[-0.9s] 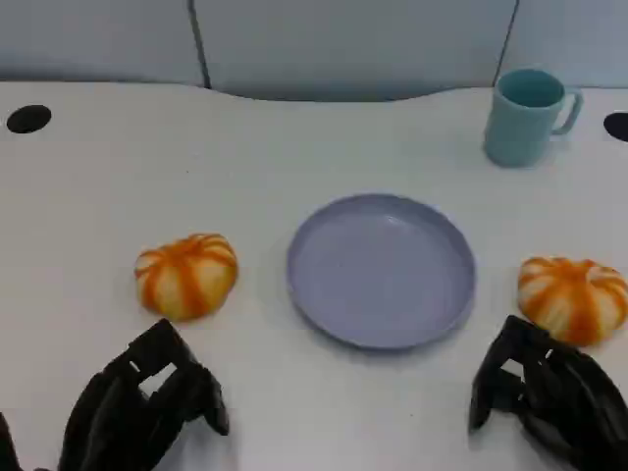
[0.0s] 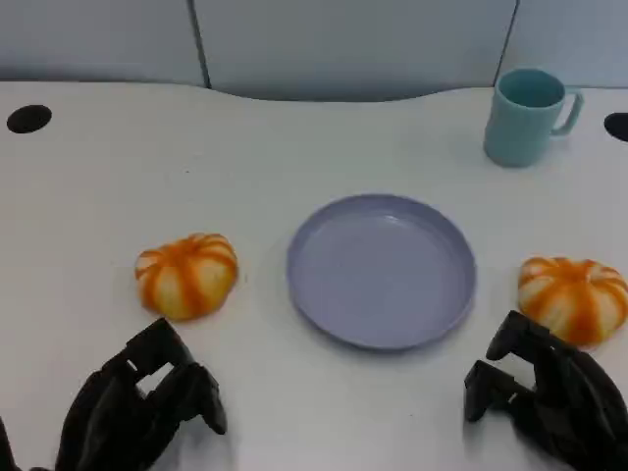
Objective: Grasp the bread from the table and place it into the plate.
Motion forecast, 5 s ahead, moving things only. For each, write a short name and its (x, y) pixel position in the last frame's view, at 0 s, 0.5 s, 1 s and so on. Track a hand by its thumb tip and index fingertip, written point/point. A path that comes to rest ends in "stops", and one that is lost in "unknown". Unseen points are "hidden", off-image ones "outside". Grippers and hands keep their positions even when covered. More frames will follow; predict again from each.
orange-striped bread bun: (186, 277) (186, 277) (186, 277) (186, 277) (186, 277) (186, 277) (188, 271) (188, 265) (187, 259) (195, 265) (200, 247)
left robot hand: (221, 430)/(194, 366) (223, 416)/(207, 353) (215, 373)/(236, 287) (199, 361)/(231, 239) (192, 343)/(220, 221) (182, 316)/(217, 214) (191, 302)/(214, 221) (196, 292)/(210, 225) (196, 287)/(204, 224) (196, 298)/(209, 240) (196, 287)/(212, 230)
right robot hand: (471, 418)/(492, 355) (466, 419)/(485, 358) (460, 421)/(474, 364) (458, 421)/(472, 363) (456, 425)/(469, 366) (459, 430)/(472, 371) stops

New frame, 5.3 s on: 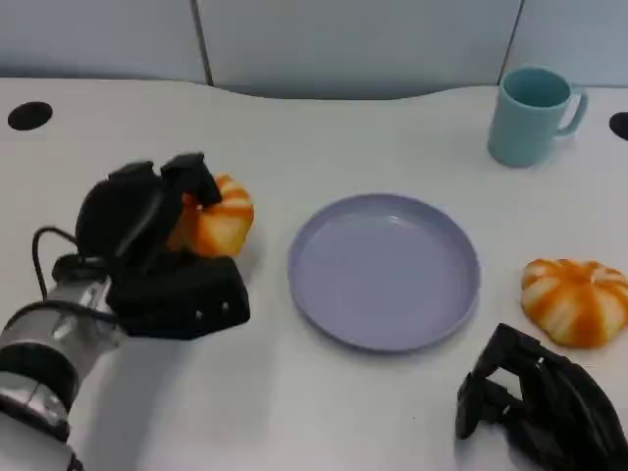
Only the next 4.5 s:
orange-striped bread bun: (202, 216) (286, 215) (353, 225) (375, 248) (363, 262) (358, 267) stops
left robot hand: (196, 260)/(213, 200) (269, 253)/(298, 195) (329, 258)/(367, 203) (353, 277)/(398, 226) (346, 289)/(404, 215) (334, 285)/(383, 194) (318, 272)/(344, 177) (287, 311)/(289, 232) (245, 368)/(223, 308) (222, 412)/(195, 353)

